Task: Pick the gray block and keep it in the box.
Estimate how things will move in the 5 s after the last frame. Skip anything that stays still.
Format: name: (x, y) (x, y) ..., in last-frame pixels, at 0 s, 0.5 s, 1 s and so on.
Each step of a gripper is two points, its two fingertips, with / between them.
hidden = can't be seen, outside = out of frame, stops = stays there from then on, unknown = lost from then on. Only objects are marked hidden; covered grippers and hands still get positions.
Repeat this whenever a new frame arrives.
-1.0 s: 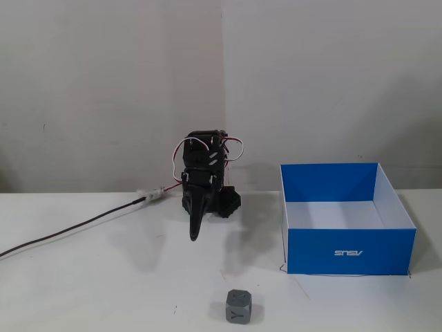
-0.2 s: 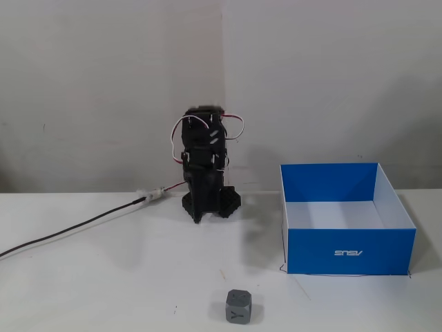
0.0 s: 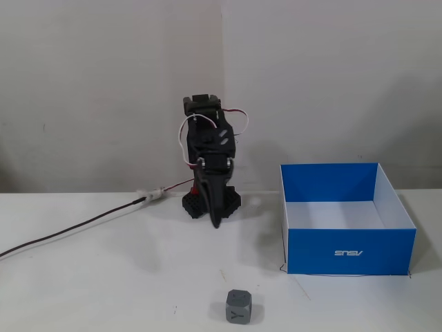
gray block: (239, 306) (238, 305) (238, 304) (238, 303) (237, 254) (290, 155) hidden hidden hidden hidden hidden
gripper: (220, 229)/(220, 229) (247, 265)/(254, 271) (241, 288)/(243, 306) (239, 305)/(238, 316) (238, 261)/(238, 266) (293, 165)/(301, 156) (330, 187)/(364, 178) (277, 168)/(277, 168) (203, 194)/(203, 194) (208, 202)/(207, 202) (205, 240)/(205, 240)

